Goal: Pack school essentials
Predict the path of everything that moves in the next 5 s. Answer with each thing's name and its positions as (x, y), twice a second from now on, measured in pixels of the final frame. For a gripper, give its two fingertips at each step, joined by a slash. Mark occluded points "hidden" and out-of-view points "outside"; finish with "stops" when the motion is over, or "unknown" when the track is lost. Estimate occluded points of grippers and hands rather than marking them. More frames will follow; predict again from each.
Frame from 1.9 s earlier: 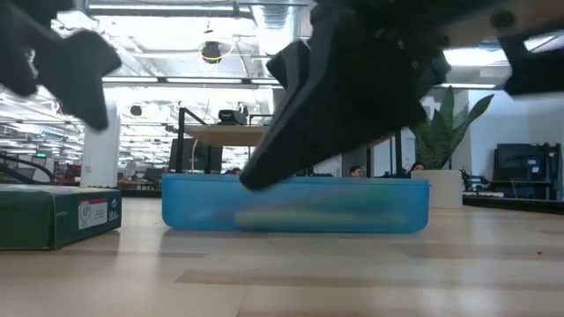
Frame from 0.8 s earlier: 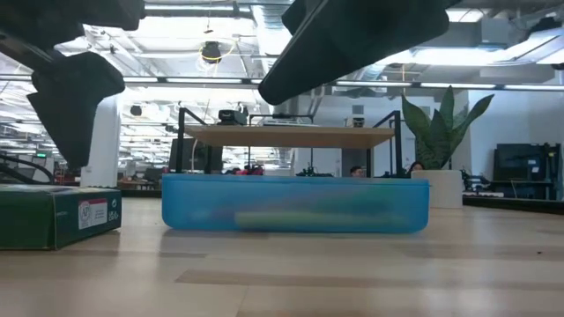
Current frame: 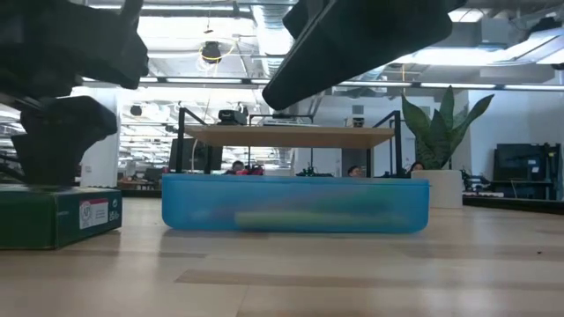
green and yellow crayon box: (42, 217) (44, 217) (41, 216) (34, 210) (36, 177) (81, 117) (178, 100) (241, 146) (259, 161) (261, 166) (267, 153)
robot's left gripper: (51, 220)/outside (39, 236)/outside (30, 248)/outside (24, 226)/outside (21, 218)/outside (102, 154)/(34, 126) (200, 132)/(176, 109) (266, 161)/(258, 147) (267, 181)/(262, 174) (265, 182)/(260, 173) (261, 175)/(255, 161)
robot's right gripper: (271, 97)/(267, 98) (273, 101)/(270, 102) (276, 105)/(272, 107) (301, 75)/(298, 77) outside outside outside outside outside outside outside

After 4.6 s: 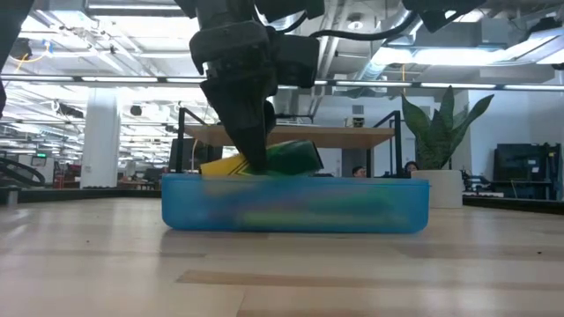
green and yellow crayon box: (261, 167) (269, 149) (274, 134) (271, 126) (268, 124) (268, 148) (269, 173) (269, 182) stops
robot's left gripper: (265, 181)/(259, 171) (267, 165)/(261, 149) (282, 148)/(277, 130) (282, 148)/(276, 130) (278, 124)/(269, 105) (262, 146)/(252, 138) (266, 159)/(260, 144) (274, 136)/(264, 118) (268, 105)/(257, 95) (247, 73)/(246, 71) (239, 56)/(239, 55)
robot's right gripper: outside outside outside/(405, 3) (411, 2)/(407, 6) (412, 4)/(407, 8) (416, 8)/(411, 13) (414, 9)/(409, 14) (415, 11)/(410, 16) (415, 13)/(411, 18) (416, 14)/(412, 18) (400, 70)/(398, 71)

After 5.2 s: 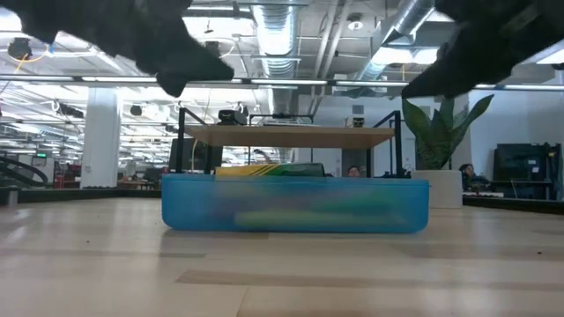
translucent blue pencil case: (295, 203) (295, 203) (295, 203) (295, 203) (295, 203) (295, 203) (293, 192) (289, 174) (285, 156) stops
robot's left gripper: (234, 73)/(234, 73) (215, 125)/(215, 125) (188, 167)/(188, 167) (194, 199)/(194, 198) (212, 209)/(212, 209) (216, 198)/(216, 198) (218, 195)/(218, 195) (230, 171)/(230, 171) (231, 127)/(231, 126) (219, 122)/(219, 122) (202, 112)/(202, 112)
robot's right gripper: (404, 87)/(402, 89) (400, 150)/(400, 151) (394, 203)/(394, 203) (364, 213)/(364, 213) (359, 210)/(360, 211) (350, 201)/(351, 202) (342, 179)/(342, 180) (340, 157)/(340, 157) (339, 150)/(340, 150) (341, 135)/(341, 135) (350, 100)/(350, 101)

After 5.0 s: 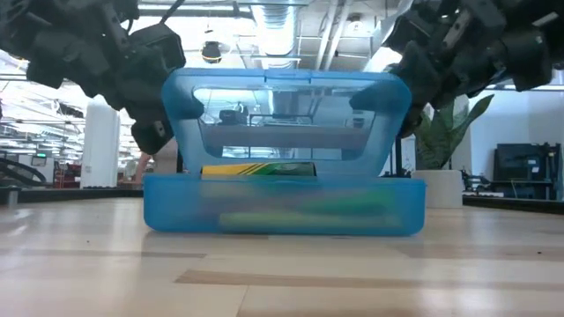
translucent blue pencil case: (285, 158) (285, 165) (285, 172) (285, 185) (285, 192) stops
robot's left gripper: (202, 112)/(202, 112) (186, 104)/(186, 104) (199, 113)/(198, 113) (210, 141)/(210, 141) (205, 152)/(205, 151) (203, 159)/(203, 158) (202, 160)/(202, 160) (210, 156)/(210, 155) (239, 138)/(239, 138) (253, 38)/(253, 38) outside
robot's right gripper: (350, 100)/(350, 101) (351, 127)/(351, 128) (344, 126)/(343, 128) (361, 126)/(360, 128) (369, 132)/(368, 134) (377, 152)/(376, 153) (383, 166)/(382, 167) (381, 152)/(379, 153) (380, 103)/(378, 105) (384, 69)/(383, 71) (386, 44)/(385, 46)

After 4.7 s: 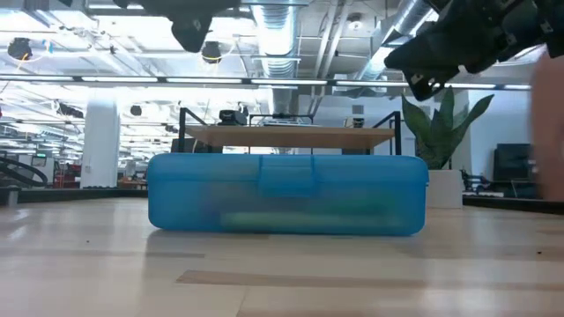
robot's left gripper: (242, 3)/(242, 2) outside outside (158, 26)/(158, 25) (144, 43)/(143, 43) (135, 57)/(134, 56) stops
robot's right gripper: (385, 57)/(384, 58) (391, 19)/(390, 21) outside (420, 41)/(419, 42) (439, 49)/(438, 50) (450, 70)/(450, 71) (447, 85)/(447, 86) stops

